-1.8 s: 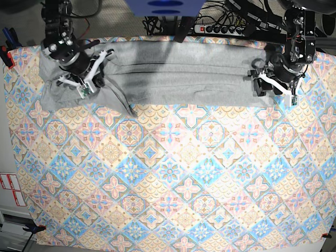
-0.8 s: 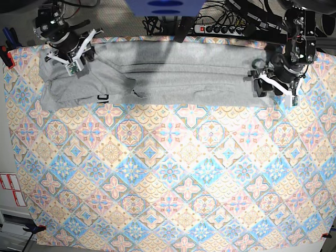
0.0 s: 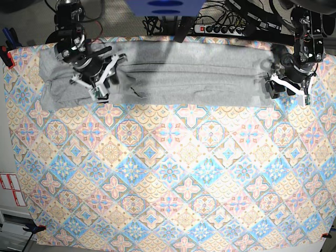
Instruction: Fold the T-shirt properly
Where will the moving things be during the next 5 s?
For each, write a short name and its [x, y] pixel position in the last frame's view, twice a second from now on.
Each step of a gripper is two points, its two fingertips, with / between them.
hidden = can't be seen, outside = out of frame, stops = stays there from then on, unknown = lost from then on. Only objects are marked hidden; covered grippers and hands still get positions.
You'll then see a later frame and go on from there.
grey T-shirt with black lettering: [158, 74] [158, 74] [158, 74] [163, 76] [168, 77] [173, 79] [184, 80] [174, 78] [166, 77] [160, 76] [160, 76]
robot's left gripper: [283, 93]/[268, 95] [284, 88]/[269, 89] [289, 86]/[275, 87] [280, 79]/[266, 81] [262, 78]/[260, 78] [291, 96]/[289, 96] [297, 100]/[295, 100] [246, 94]/[244, 93] [199, 88]/[197, 87] [189, 87]/[183, 83] [239, 89]/[232, 86]
robot's right gripper: [116, 78]/[109, 81] [118, 73]/[111, 75] [118, 73]/[111, 75] [118, 72]/[111, 75] [118, 72]/[111, 75] [119, 73]/[112, 75] [124, 82]/[117, 86] [93, 91]/[86, 93] [75, 92]/[67, 93] stops

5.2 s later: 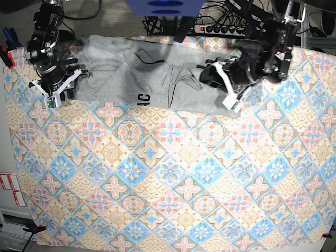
grey T-shirt with black lettering: [160, 76] [160, 76] [160, 76] [160, 76] [160, 76] [160, 76] [160, 76] [162, 76] [144, 86] [148, 88] [176, 85]
robot's left gripper: [209, 79]/[203, 76] [191, 65]/[186, 60] [246, 94]/[239, 92] [247, 88]/[241, 86] [247, 88]/[240, 86] [247, 89]/[241, 87] [247, 88]/[240, 86] [247, 88]/[240, 86] [252, 91]/[245, 90] [252, 91]/[245, 90] [252, 87]/[245, 86]
robot's right gripper: [75, 92]/[67, 93] [75, 92]/[67, 93] [76, 73]/[64, 75] [86, 82]/[73, 83] [90, 71]/[73, 72] [95, 68]/[79, 67] [105, 65]/[95, 64] [106, 62]/[104, 62] [82, 95]/[81, 94] [98, 97]/[96, 97] [159, 87]/[158, 88]

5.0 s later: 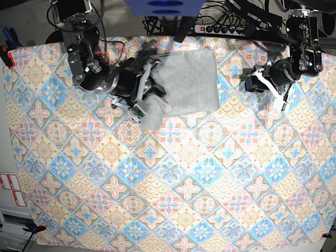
robot's left gripper: [252, 87]/[245, 86] [252, 88]/[245, 86] [249, 87]/[242, 86] [245, 87]/[238, 86] [220, 79]/[214, 75] [220, 77]/[213, 72] [210, 75]/[203, 70] [223, 73]/[216, 69] [199, 66]/[194, 61] [194, 63]/[194, 62] [203, 93]/[203, 92]
robot's right gripper: [159, 87]/[158, 88] [186, 87]/[185, 89] [193, 82]/[189, 93] [166, 92]/[162, 97] [193, 93]/[190, 97] [191, 118]/[188, 123] [172, 127]/[168, 131] [173, 118]/[168, 123] [173, 111]/[170, 115] [151, 106]/[150, 108] [133, 82]/[132, 84]

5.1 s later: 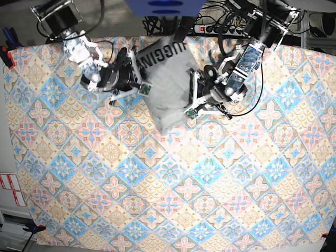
grey T-shirt with black lettering: [168, 84] [172, 84] [173, 84] [165, 88] [158, 93] [119, 110] [102, 116] [102, 116] [95, 118] [82, 120] [75, 120]
robot's left gripper: [201, 98]/[201, 98] [224, 105]/[224, 104] [243, 83]/[242, 82] [258, 89]/[257, 89] [259, 90]/[259, 90] [259, 90]/[259, 90] [260, 92]/[259, 92] [252, 98]/[252, 98] stops
robot's right gripper: [135, 75]/[134, 77] [137, 78]/[136, 81] [183, 89]/[182, 92] [194, 81]/[193, 82] [176, 88]/[175, 90] [122, 116]/[120, 118] [126, 110]/[125, 112] [109, 87]/[107, 89] [103, 89]/[102, 90] [77, 100]/[76, 102] [86, 98]/[84, 99]

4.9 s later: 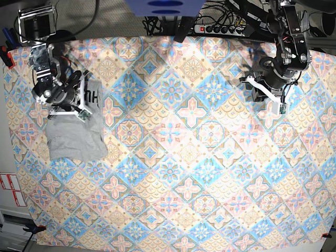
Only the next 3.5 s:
robot's left gripper: [253, 97]/[252, 97] [253, 100]/[252, 100] [261, 94]/[260, 94] [273, 39]/[272, 39] [257, 9]/[256, 8] [239, 2]/[239, 1] [229, 2]/[229, 1] [225, 11]/[224, 11]
robot's right gripper: [78, 96]/[76, 97] [94, 89]/[93, 91] [72, 80]/[70, 81] [64, 25]/[62, 26] outside outside outside outside

